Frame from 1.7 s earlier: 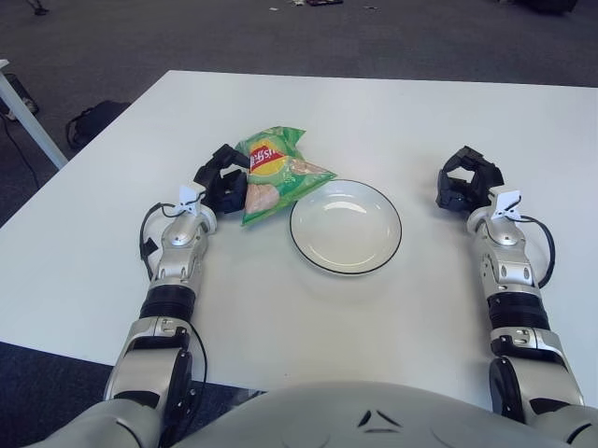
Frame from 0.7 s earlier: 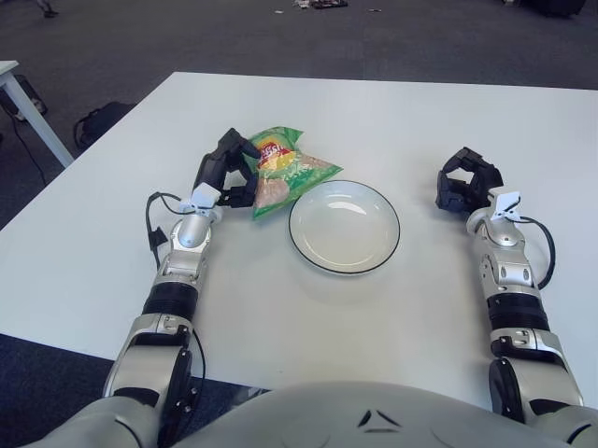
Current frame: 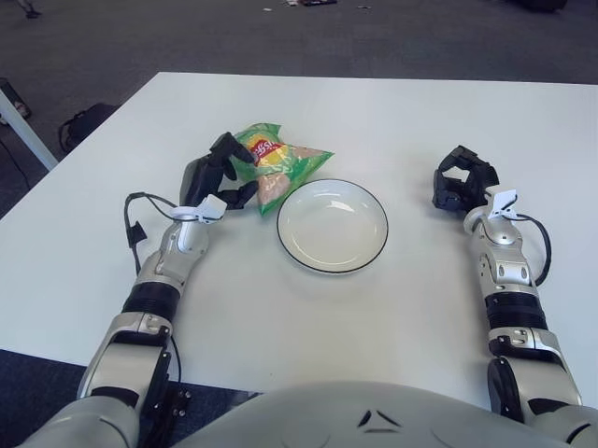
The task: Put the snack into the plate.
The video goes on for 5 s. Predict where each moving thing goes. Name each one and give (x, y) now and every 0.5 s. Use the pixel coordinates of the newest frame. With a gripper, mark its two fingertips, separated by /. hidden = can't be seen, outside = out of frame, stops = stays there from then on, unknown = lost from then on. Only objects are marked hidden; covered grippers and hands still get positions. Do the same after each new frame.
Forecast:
left gripper: (256, 184)/(253, 160) (251, 189)/(246, 161) (247, 195)/(239, 163) (245, 194)/(248, 142) (242, 193)/(256, 120) (248, 188)/(269, 108) (255, 181)/(284, 98) (261, 180)/(305, 105) (267, 186)/(325, 123) (262, 190)/(328, 140) (255, 193)/(320, 148)

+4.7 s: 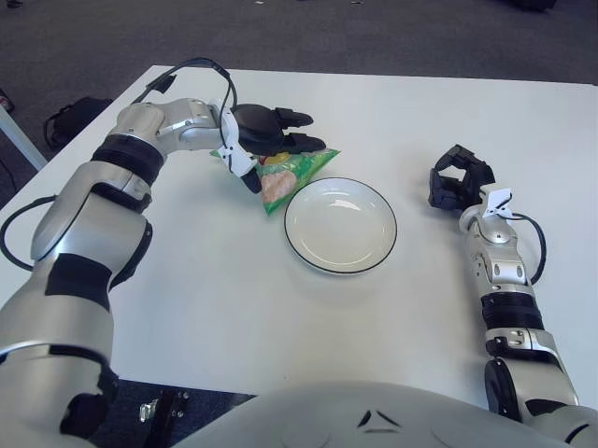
green Lay's chip bag: (272, 160) (267, 160) (262, 160) (254, 154) (241, 150) (235, 148) (250, 125) (277, 108) (316, 128) (335, 160) (333, 181)
left gripper: (258, 191)/(325, 146) (254, 194)/(317, 150) (249, 196)/(308, 155) (251, 192)/(299, 148) (251, 182)/(283, 143) (249, 179)/(281, 139) (258, 149)/(294, 112) (274, 135)/(320, 95) (298, 159)/(360, 120) (313, 190)/(384, 159) (316, 220)/(389, 189)

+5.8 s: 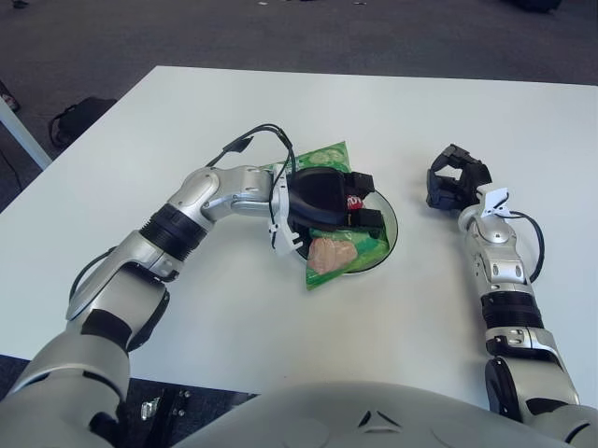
green Lay's chip bag: (328, 211) (336, 217) (346, 218) stops
left gripper: (311, 257)/(382, 228) (312, 262)/(399, 234) (320, 247)/(419, 205) (323, 225)/(420, 154) (301, 202)/(391, 122) (269, 183)/(345, 103) (222, 192)/(272, 128) (203, 197)/(238, 145) (201, 182)/(229, 152) (202, 161)/(228, 170) (223, 169)/(240, 181)

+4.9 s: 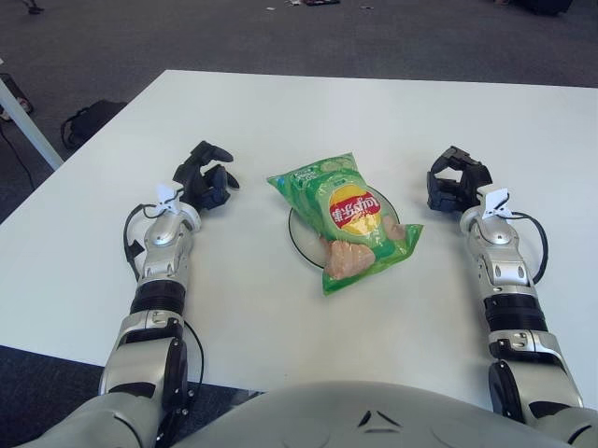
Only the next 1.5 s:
left gripper: (220, 168)/(238, 187) (234, 173)/(245, 165) (244, 178)/(252, 169) (249, 181)/(256, 171)

